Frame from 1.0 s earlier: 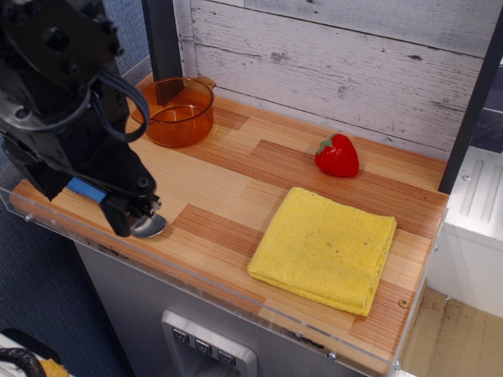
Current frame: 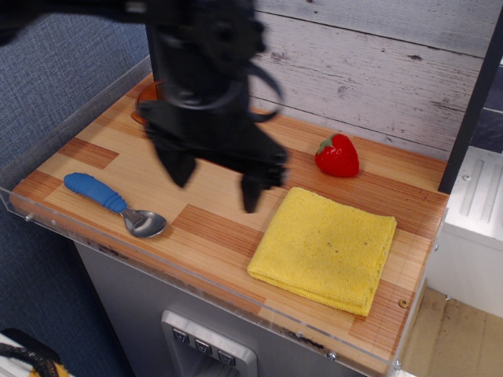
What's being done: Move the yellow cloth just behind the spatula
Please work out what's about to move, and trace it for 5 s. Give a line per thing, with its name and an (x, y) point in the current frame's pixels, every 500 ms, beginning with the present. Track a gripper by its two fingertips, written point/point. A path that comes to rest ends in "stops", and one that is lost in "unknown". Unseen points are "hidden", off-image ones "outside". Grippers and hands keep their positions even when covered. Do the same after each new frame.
yellow cloth: (325, 249) (325, 249) (325, 249) (323, 249) (315, 245) (307, 235) (291, 222) (260, 205) (230, 188) (215, 184) (210, 185)
black robot gripper: (181, 186)/(250, 211) (259, 197)/(325, 216) (283, 231)/(347, 249) (284, 246)/(344, 264) (271, 244)/(329, 263) (264, 231)/(317, 253) (249, 216)/(297, 239) (220, 201)/(267, 221) (192, 185)/(237, 203) (176, 180)/(221, 197) (168, 153)/(217, 172)

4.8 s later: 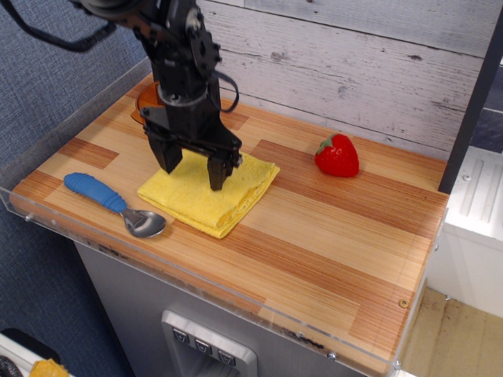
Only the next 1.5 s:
black robot gripper: (168, 172)/(216, 190) (173, 127)/(225, 146) (196, 93)/(255, 113) (256, 61)/(317, 78)

